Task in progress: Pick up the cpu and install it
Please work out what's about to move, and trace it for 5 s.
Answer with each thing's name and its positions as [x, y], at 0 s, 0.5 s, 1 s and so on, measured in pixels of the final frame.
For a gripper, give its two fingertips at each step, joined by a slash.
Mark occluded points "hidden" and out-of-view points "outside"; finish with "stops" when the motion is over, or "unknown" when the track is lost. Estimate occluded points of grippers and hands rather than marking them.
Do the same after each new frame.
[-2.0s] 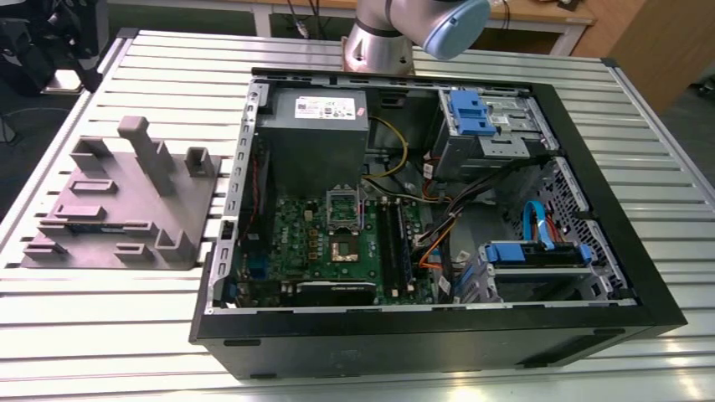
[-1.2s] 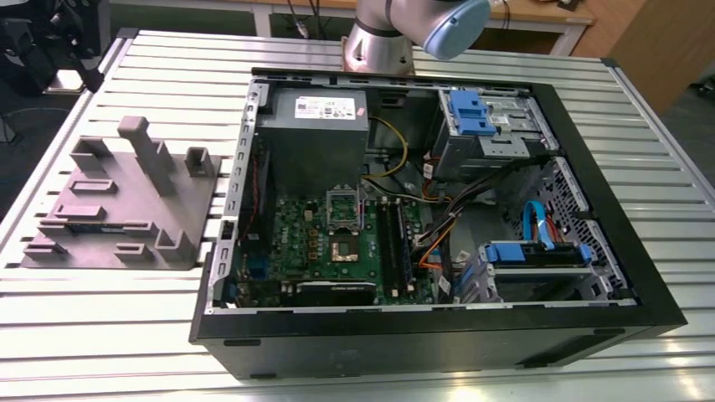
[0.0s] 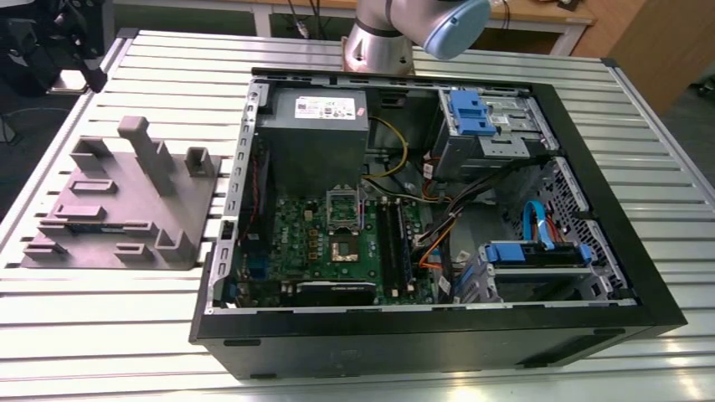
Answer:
silver square CPU chip: [68, 82] [70, 82] [71, 82] [73, 83] [75, 84] [75, 86] [76, 88] [80, 88] [84, 88] [88, 88] [92, 88]
gripper: [102, 98]/[63, 97] [103, 98]/[64, 97] [104, 98]/[66, 97] [106, 98]/[68, 97] [109, 98]/[71, 97] [107, 102]/[69, 101] [108, 104]/[69, 103] [113, 104]/[74, 103] [116, 104]/[77, 103] [119, 104]/[81, 103] [123, 104]/[84, 103]

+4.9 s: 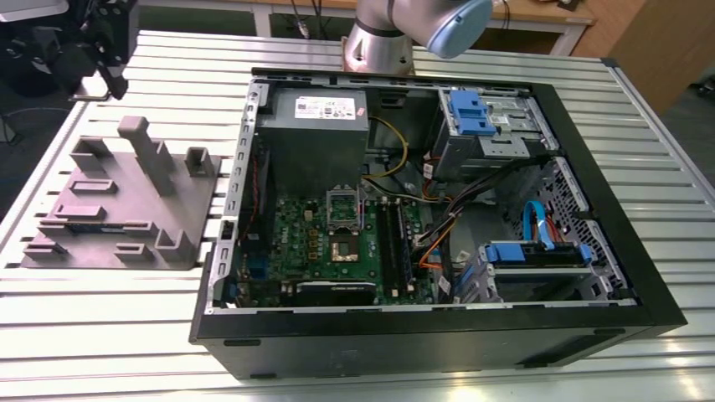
silver square CPU chip: [92, 88] [95, 89] [98, 89] [101, 89] [104, 89] [107, 89] [109, 89] [112, 89] [115, 89] [117, 89] [121, 89]
gripper: [122, 104]/[83, 103] [125, 104]/[86, 103] [128, 104]/[90, 103] [131, 104]/[93, 103] [134, 104]/[96, 103] [137, 104]/[98, 103] [139, 104]/[101, 103] [142, 104]/[103, 103] [144, 104]/[106, 103] [148, 104]/[110, 103] [152, 104]/[113, 103]

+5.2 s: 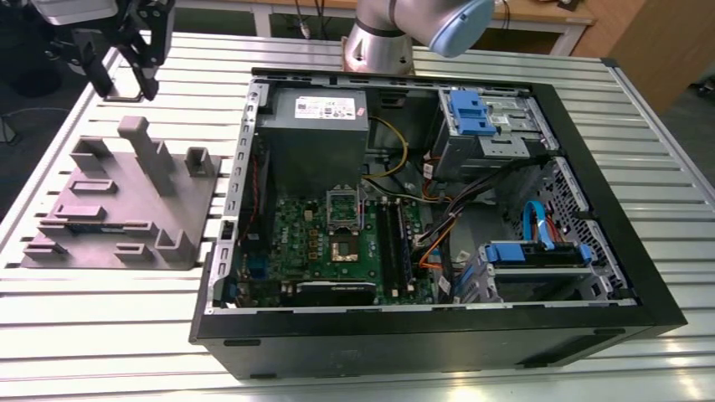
silver square CPU chip: [122, 89] [123, 89] [125, 89] [127, 90] [129, 90] [131, 90] [133, 90] [135, 90] [137, 90] stops
gripper: [153, 104]/[115, 103] [154, 104]/[116, 103] [155, 104]/[117, 104] [157, 104]/[119, 104] [159, 104]/[121, 103] [160, 104]/[122, 104] [163, 104]/[125, 104] [164, 104]/[126, 104] [166, 104]/[128, 104] stops

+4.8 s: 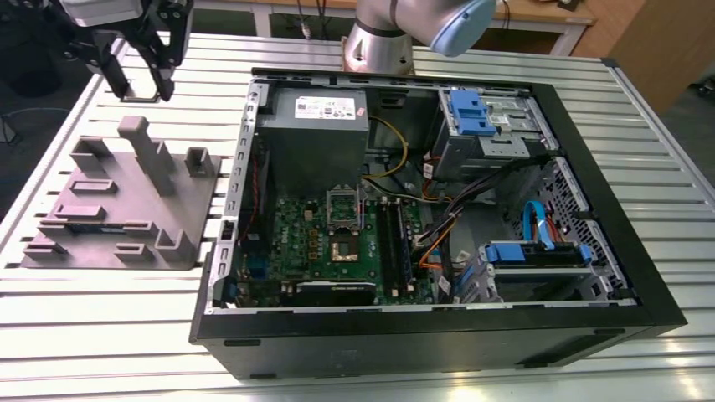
silver square CPU chip: [140, 90] [144, 91] [149, 91] [154, 92] [158, 92] [163, 92] [168, 92] [172, 92] [176, 93] [179, 93] [183, 93]
gripper: [168, 104]/[130, 104] [172, 105]/[135, 104] [178, 105]/[140, 104] [183, 105]/[145, 104] [187, 105]/[149, 104] [190, 105]/[152, 104] [194, 105]/[157, 104] [198, 105]/[160, 104] [202, 105]/[164, 104] [205, 105]/[168, 104] [209, 105]/[172, 104]

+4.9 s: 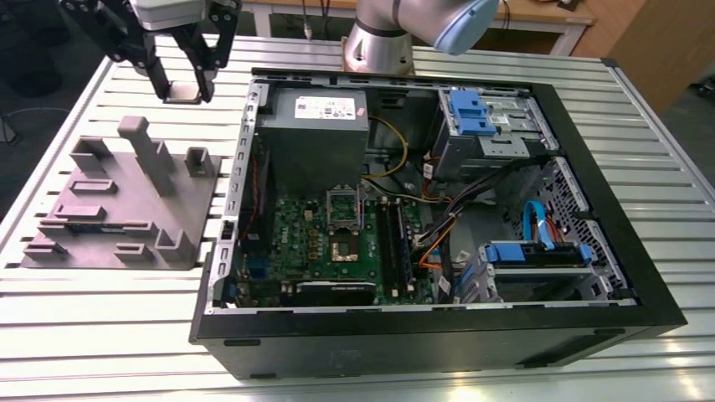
silver square CPU chip: [182, 93] [187, 93] [191, 93] [195, 93] [203, 93] [212, 93] [222, 94] [243, 95] [264, 96] [285, 98] [306, 99]
gripper: [208, 105]/[171, 104] [212, 105]/[175, 104] [216, 105]/[179, 104] [220, 105]/[183, 104] [226, 105]/[189, 104] [234, 105]/[197, 104] [245, 105]/[208, 104] [260, 105]/[223, 104] [281, 106]/[244, 105] [302, 106]/[266, 106] [323, 108]/[288, 107]

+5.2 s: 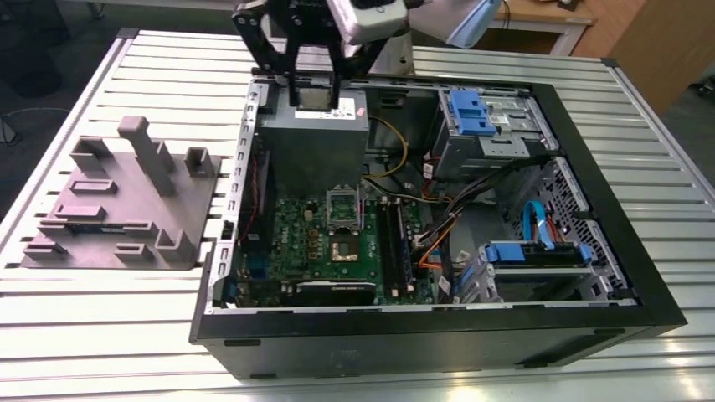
silver square CPU chip: [314, 99] [332, 101] [343, 105] [344, 114] [344, 117] [344, 119] [344, 121] [343, 123] [343, 130] stops
gripper: [332, 108]/[296, 107] [352, 110]/[318, 109] [362, 111]/[328, 110] [363, 120]/[328, 119] [364, 126]/[328, 125] [364, 127]/[328, 126] [364, 128]/[328, 128] [363, 131]/[328, 130] [363, 137]/[328, 136] stops

